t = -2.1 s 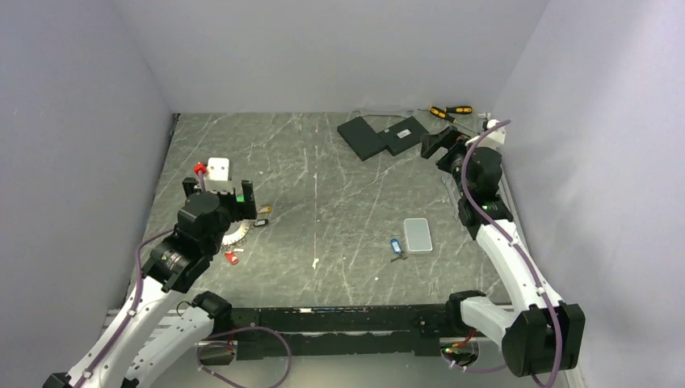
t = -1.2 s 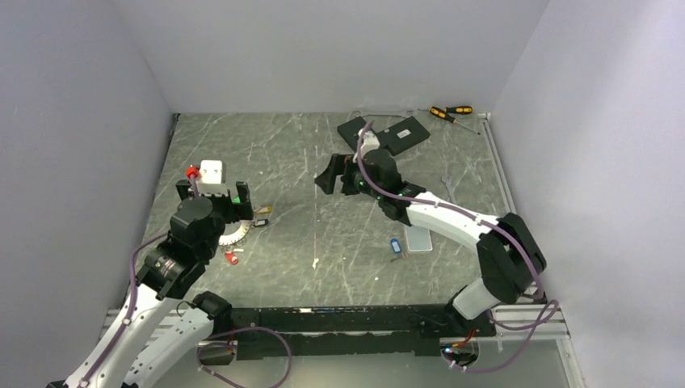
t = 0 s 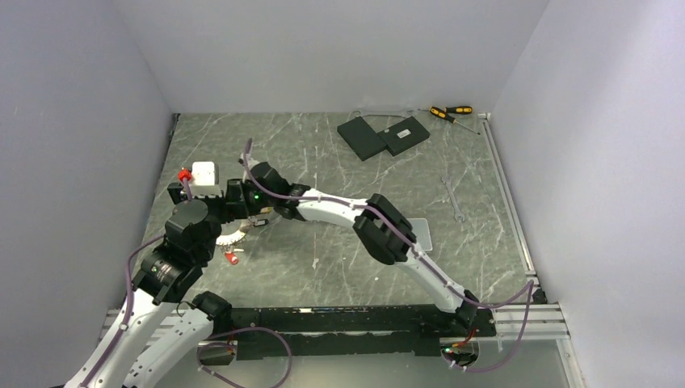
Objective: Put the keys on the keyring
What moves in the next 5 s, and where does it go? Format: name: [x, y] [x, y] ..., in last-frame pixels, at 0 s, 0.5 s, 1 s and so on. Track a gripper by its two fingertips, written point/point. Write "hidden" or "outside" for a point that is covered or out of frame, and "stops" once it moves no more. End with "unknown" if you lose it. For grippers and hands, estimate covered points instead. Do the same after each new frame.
large metal keyring with tagged keys: [228, 226] [228, 226] [229, 226] [287, 225] [328, 224] [334, 223] stops
robot's right gripper: [218, 216]/[231, 214] [215, 229]/[227, 228] [233, 224]/[247, 223] [282, 226]/[294, 223] [333, 223]/[344, 218] [348, 228]/[360, 219] [344, 242]/[353, 234] [338, 256]/[344, 248] [341, 260]/[346, 251] [338, 255]/[342, 246] [337, 249]/[340, 243]

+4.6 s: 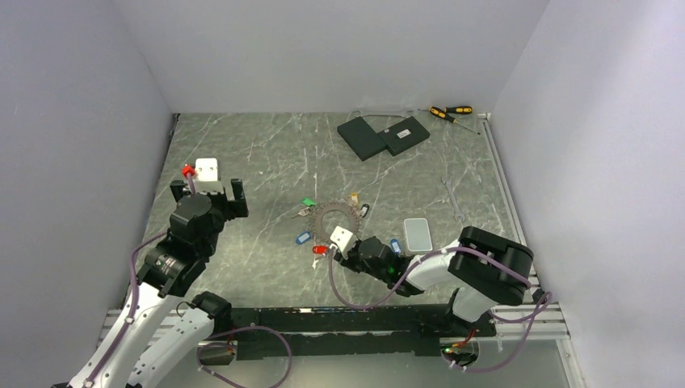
large metal keyring with tagged keys: [334, 223] [334, 223] [334, 224] [334, 226] [333, 230] [330, 232] [324, 233] [321, 230] stops
robot's left gripper: [202, 189]/[239, 188] [203, 189]/[239, 188] [203, 189]/[240, 188] [203, 189]/[240, 188] [203, 189]/[240, 188] [220, 188]/[254, 192] [249, 189]/[277, 200] [290, 200]/[307, 194] [303, 212]/[313, 204] [301, 223]/[311, 214] [303, 228]/[309, 222]
robot's right gripper: [338, 253]/[342, 245] [337, 248]/[340, 244] [337, 248]/[337, 247] [335, 251]/[335, 251] [336, 252]/[336, 252] [332, 247]/[332, 247] [328, 238]/[328, 237] [324, 230]/[324, 229] [314, 231]/[314, 231] stops

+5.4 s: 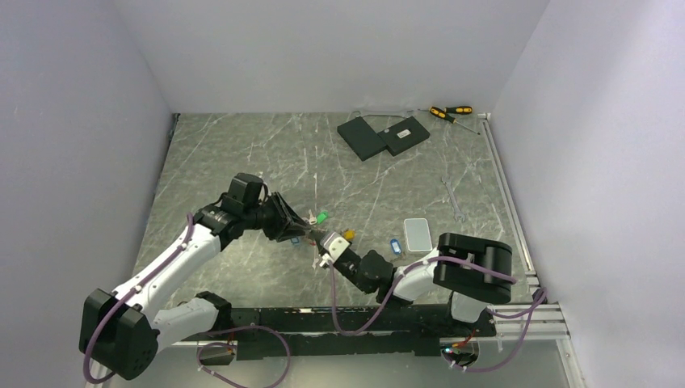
large metal keyring with tagged keys: [318, 233] [318, 234] [318, 234] [318, 232] [315, 230] [306, 228] [296, 229] [300, 236] [306, 245] [306, 250] [307, 253]
robot's left gripper: [304, 232]/[309, 227] [307, 230]/[309, 228] [309, 228]/[309, 228] [307, 228]/[307, 228] [302, 226]/[302, 226] [298, 216]/[298, 216] [289, 205]/[289, 205] [294, 210]/[294, 210] [299, 222]/[299, 222] [302, 228]/[302, 228] [302, 231]/[302, 231]
robot's right gripper: [309, 232]/[309, 232] [307, 233]/[307, 233] [307, 234]/[307, 234] [301, 240]/[306, 233] [300, 253]/[314, 231] [311, 250]/[325, 225] [315, 250]/[326, 226] [313, 246]/[319, 222] [314, 239]/[316, 219] [310, 233]/[311, 222] [304, 230]/[304, 223]

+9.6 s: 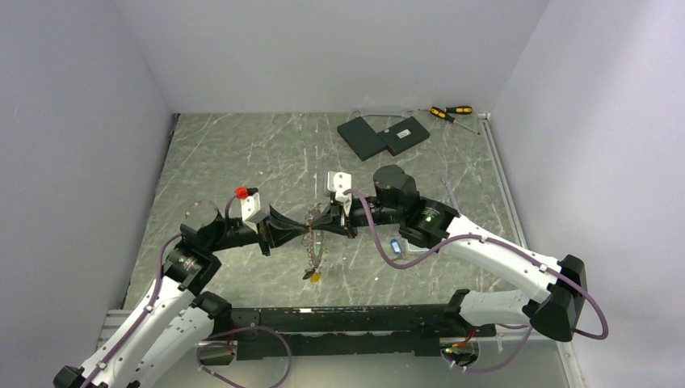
large metal keyring with tagged keys: [314, 243] [316, 249] [318, 254] [318, 258] [312, 262] [309, 260] [309, 254] [310, 249] [313, 248] [319, 246] [321, 239]
robot's left gripper: [308, 228]/[308, 228] [306, 222]/[309, 235] [307, 227]/[310, 239] [310, 232]/[312, 239] [311, 236]/[311, 236] [306, 235]/[306, 235] [304, 233]/[304, 233] [304, 233]/[304, 233] [301, 216]/[308, 245] [291, 206]/[303, 233] [258, 188]/[284, 209]

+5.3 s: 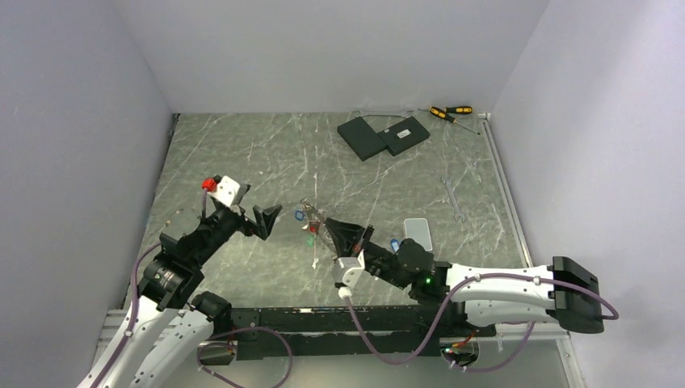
large metal keyring with tagged keys: [320, 228] [359, 223] [377, 210] [409, 182] [417, 185] [425, 184] [432, 200] [442, 207] [448, 207] stops
robot's left gripper: [251, 186]/[280, 204] [252, 187]/[281, 204] [262, 190]/[288, 208] [290, 205]/[310, 212] [340, 224]/[353, 239] [379, 235]/[382, 252] [396, 242]/[396, 257] [402, 239]/[402, 253] [393, 242]/[394, 257] [351, 211]/[359, 234] [299, 222]/[313, 248]
robot's right gripper: [324, 221]/[324, 221] [366, 201]/[366, 201] [362, 190]/[362, 189] [406, 156]/[406, 156] [438, 156]/[438, 156] [451, 157]/[451, 157] [455, 164]/[456, 164] [449, 163]/[449, 163] [440, 164]/[440, 164] [425, 155]/[425, 155] [431, 167]/[456, 176]

